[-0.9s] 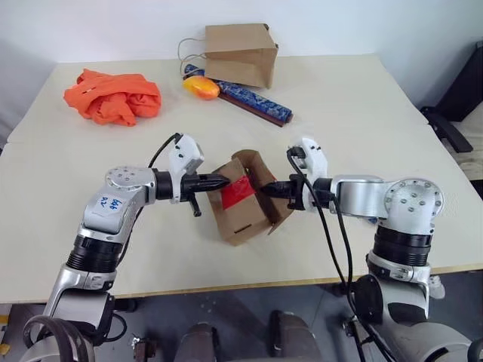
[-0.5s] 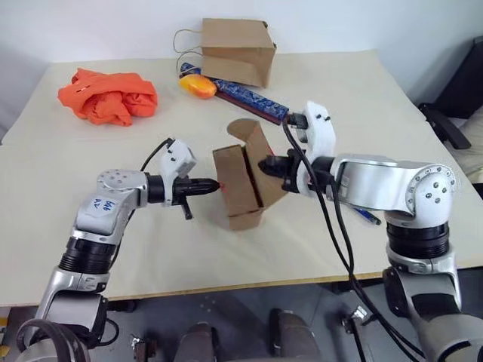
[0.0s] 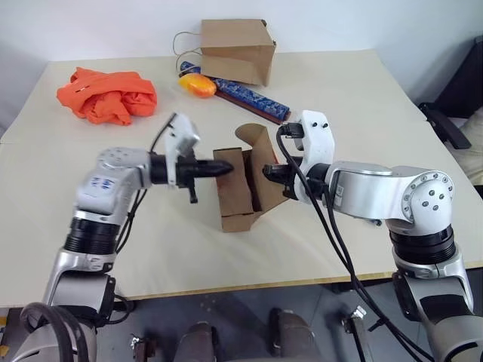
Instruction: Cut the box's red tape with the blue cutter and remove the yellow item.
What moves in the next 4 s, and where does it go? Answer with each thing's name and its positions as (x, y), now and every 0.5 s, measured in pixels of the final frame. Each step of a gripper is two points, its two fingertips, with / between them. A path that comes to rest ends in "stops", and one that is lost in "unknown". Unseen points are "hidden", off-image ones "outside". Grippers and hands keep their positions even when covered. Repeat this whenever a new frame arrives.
cardboard box with red tape: (248, 182) (246, 186) (257, 191) (267, 196) (269, 197) (269, 197) (271, 197) (273, 198) (275, 198)
yellow and white egg-shaped toy: hidden (232, 197) (234, 201) (236, 205) (237, 206) (240, 205) (216, 191) (174, 166) (135, 166)
left gripper: (234, 167)/(230, 166) (214, 186)/(211, 183) (208, 195)/(201, 183) (202, 203)/(192, 182) (217, 180)/(208, 151) (237, 205)/(237, 182) (217, 193)/(216, 177) (174, 166)/(171, 157) (134, 164)/(130, 159)
right gripper: (263, 171)/(266, 169) (283, 172)/(287, 170) (292, 179)/(306, 173) (301, 187)/(325, 177) (334, 176)/(360, 154) (338, 216)/(358, 178) (343, 220)/(359, 178) (351, 213)/(361, 170) (349, 208)/(355, 164)

